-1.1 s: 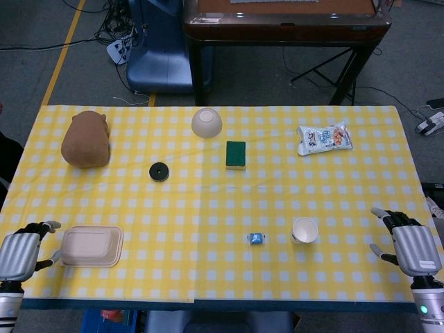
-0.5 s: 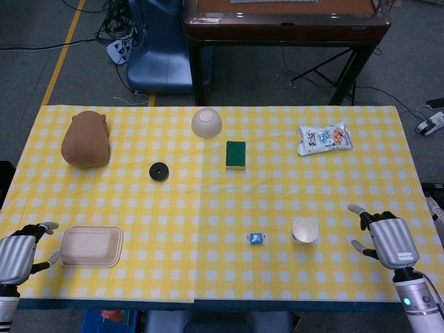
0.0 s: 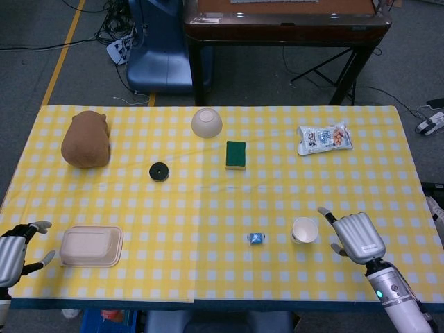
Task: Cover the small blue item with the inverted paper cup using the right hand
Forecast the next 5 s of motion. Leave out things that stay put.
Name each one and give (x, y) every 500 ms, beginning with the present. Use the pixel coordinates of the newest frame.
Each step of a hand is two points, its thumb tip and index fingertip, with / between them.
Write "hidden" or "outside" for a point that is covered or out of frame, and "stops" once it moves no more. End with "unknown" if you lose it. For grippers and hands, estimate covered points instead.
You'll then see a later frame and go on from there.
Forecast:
white paper cup: (304, 231) (304, 231) (304, 231) (303, 231) (302, 227) (296, 215) (284, 207) (280, 207) (282, 206) (283, 202) (282, 200)
left robot hand: (55, 252)/(51, 224) (51, 251)/(47, 223) (50, 250)/(46, 223) (50, 250)/(46, 223) (50, 250)/(46, 223) (50, 250)/(47, 223) (49, 249)/(45, 222) (46, 249)/(42, 222) (47, 248)/(41, 221) (46, 248)/(40, 221) (43, 248)/(38, 221)
right robot hand: (332, 245)/(318, 209) (313, 244)/(297, 211) (308, 243)/(292, 214) (307, 242)/(294, 217) (306, 238)/(299, 217) (300, 225)/(301, 208) (289, 216)/(290, 197) (283, 215)/(276, 187) (289, 215)/(280, 180) (295, 215)/(283, 182) (292, 213)/(280, 182)

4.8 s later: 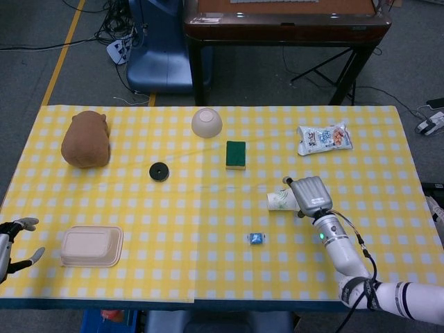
white paper cup: (282, 200) (282, 198) (282, 197) (281, 196) (273, 201) (259, 216) (255, 231) (251, 238) stops
left robot hand: (44, 248)/(38, 221) (43, 248)/(37, 221) (42, 248)/(36, 221) (40, 247)/(35, 220) (36, 246)/(30, 218) (31, 244)/(24, 216) stops
right robot hand: (297, 214)/(284, 180) (282, 212)/(271, 184) (278, 210)/(269, 182) (275, 207)/(268, 187) (269, 211)/(263, 193) (257, 225)/(252, 205) (253, 241)/(250, 219) (251, 248)/(246, 226) (252, 247)/(248, 225) (250, 248)/(246, 227) (255, 250)/(243, 224)

